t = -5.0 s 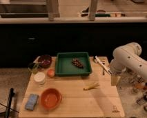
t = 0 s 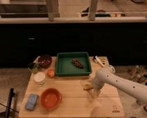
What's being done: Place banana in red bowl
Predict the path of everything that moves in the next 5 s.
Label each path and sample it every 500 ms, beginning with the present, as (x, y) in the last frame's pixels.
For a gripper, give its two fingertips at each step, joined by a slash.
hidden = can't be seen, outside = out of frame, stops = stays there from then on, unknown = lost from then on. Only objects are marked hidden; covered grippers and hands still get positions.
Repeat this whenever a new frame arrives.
yellow banana: (92, 87) (90, 87) (88, 86) (86, 86) (85, 86) (83, 86) (81, 86) (80, 86) (78, 85) (76, 85) (74, 85)
robot's right gripper: (95, 98)/(89, 83) (95, 97)/(88, 83) (95, 97)/(88, 83) (94, 96)/(89, 84) (92, 92)/(90, 87) (92, 90)/(91, 88) (92, 90)/(91, 87) (90, 88)/(88, 86) (85, 87)/(83, 85) (81, 86)/(79, 84) (77, 86)/(75, 84)

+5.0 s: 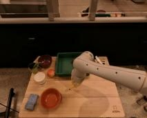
yellow banana: (74, 85) (72, 86) (70, 86) (68, 86) (66, 86) (64, 87) (62, 87) (60, 87) (58, 88) (55, 88) (54, 88)
robot's right gripper: (77, 86)/(75, 84) (72, 86)/(70, 84) (67, 87)/(65, 85) (60, 88)/(57, 87) (55, 91)/(53, 90) (54, 92)/(51, 91) (54, 91)/(51, 90) (54, 91)/(51, 90) (54, 91)/(51, 90) (54, 90)/(52, 89) (55, 89)/(52, 89)

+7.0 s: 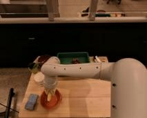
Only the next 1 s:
yellow banana: (50, 95) (49, 97) (51, 98)
robot's right gripper: (52, 96)/(47, 95) (57, 99)/(41, 96) (58, 99)/(41, 96)

